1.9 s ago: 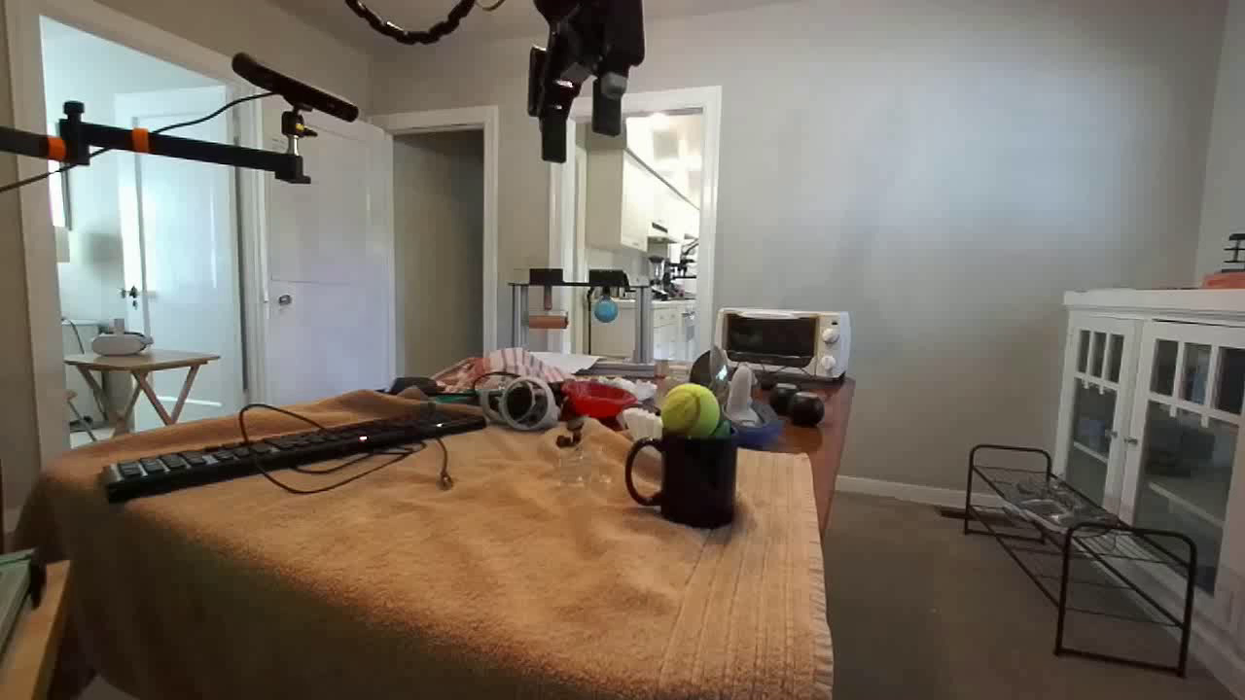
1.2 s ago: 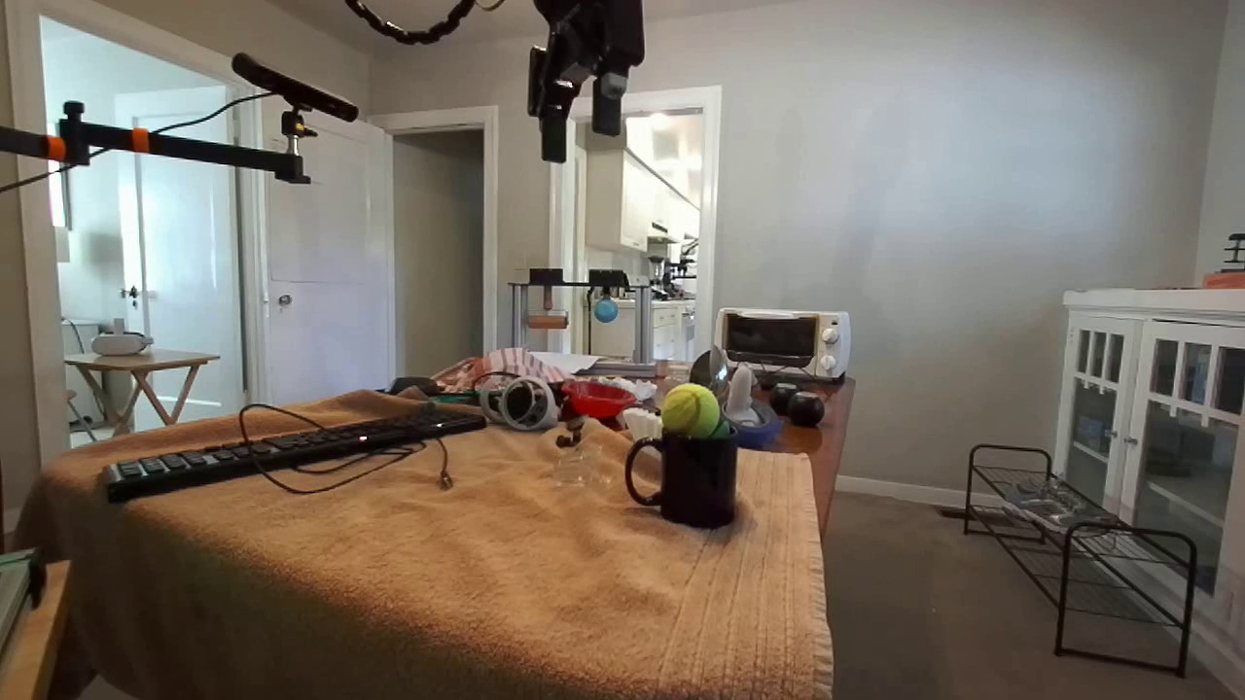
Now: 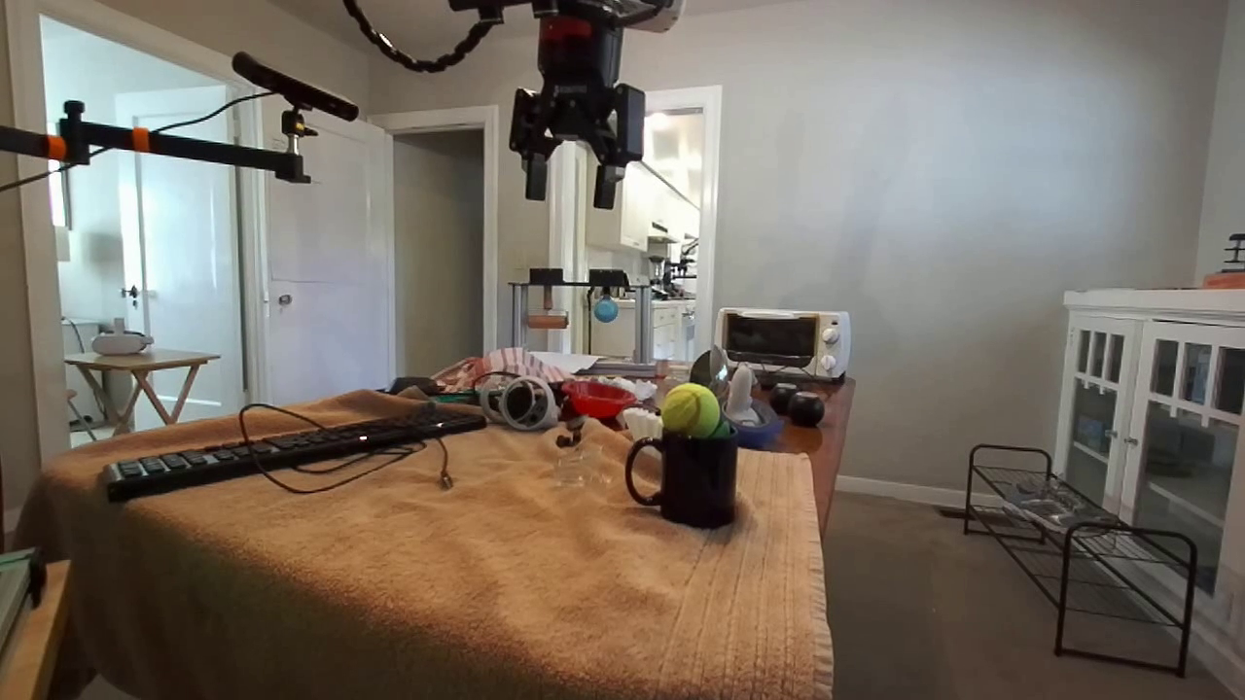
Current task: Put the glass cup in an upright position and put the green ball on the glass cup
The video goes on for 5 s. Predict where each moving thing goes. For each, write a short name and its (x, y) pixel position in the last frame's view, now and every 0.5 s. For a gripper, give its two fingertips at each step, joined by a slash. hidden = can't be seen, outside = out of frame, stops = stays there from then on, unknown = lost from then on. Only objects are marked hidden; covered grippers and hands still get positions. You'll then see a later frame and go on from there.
gripper: (602, 210)/(538, 203) (601, 295)/(527, 272) (595, 401)/(522, 378) (601, 405)/(528, 381) (615, 444)/(542, 422) (596, 437)/(525, 421) (613, 458)/(542, 442) (618, 469)/(549, 455) (612, 464)/(545, 449) (610, 456)/(545, 439) (590, 460)/(525, 433)

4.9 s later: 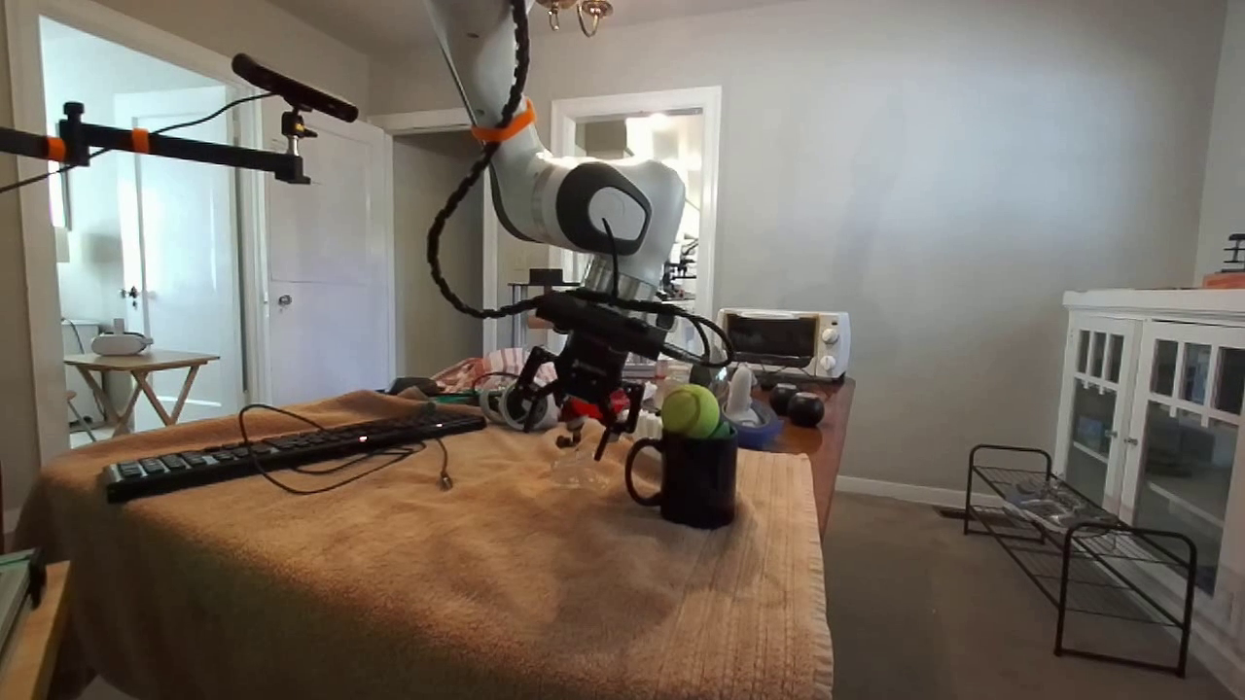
clear glass cup: (578, 469) (564, 467) (560, 465) (554, 461) stops
gripper: (595, 458)/(530, 434) (573, 463)/(512, 432) (569, 454)/(507, 423) (553, 443)/(491, 413) (541, 441)/(480, 410) (535, 435)/(474, 405) (607, 354)/(541, 343) (689, 256)/(620, 261) (720, 228)/(649, 248) (732, 253)/(661, 270) (731, 305)/(662, 316)

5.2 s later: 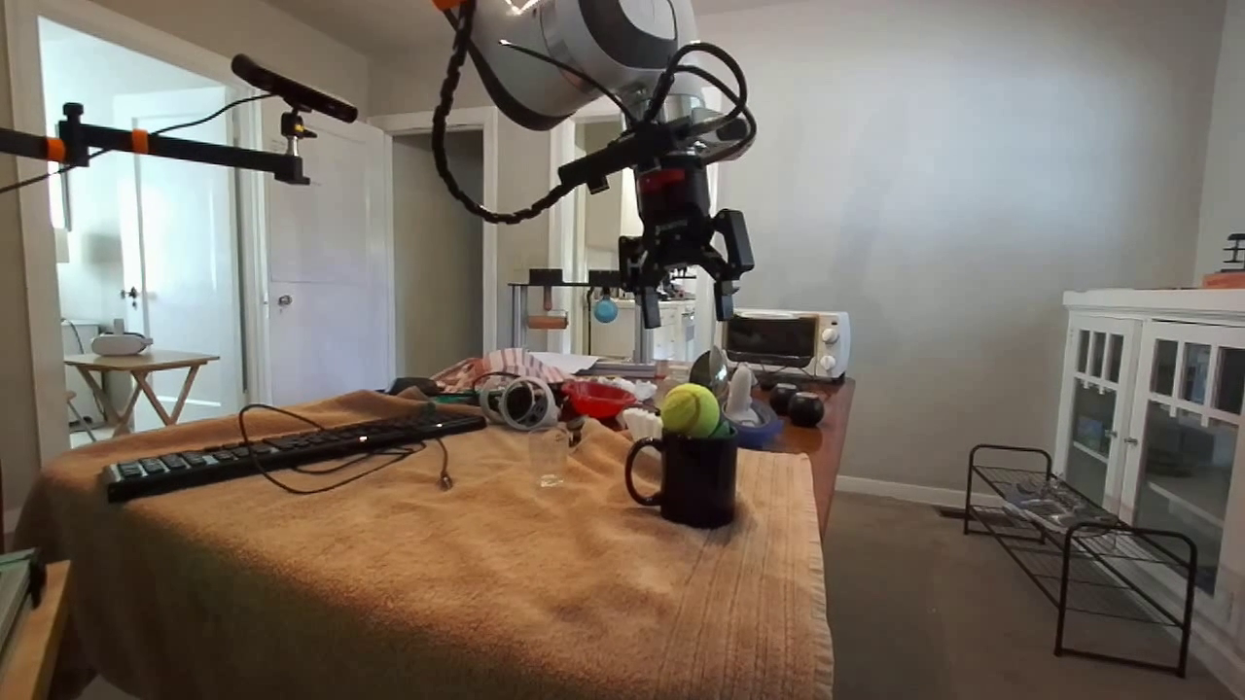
green tennis ball: (691, 412) (691, 412) (691, 412) (691, 412) (691, 412) (691, 412) (648, 366) (594, 351) (557, 375) (543, 405) (545, 406)
gripper: (725, 321)/(657, 329) (720, 365)/(652, 364) (705, 392)/(638, 381) (712, 394)/(643, 383) (719, 406)/(649, 394) (712, 419)/(664, 410) (685, 380)/(639, 374) (598, 338)/(555, 325) (576, 397)/(531, 378) (566, 413)/(521, 394) (564, 415)/(520, 396)

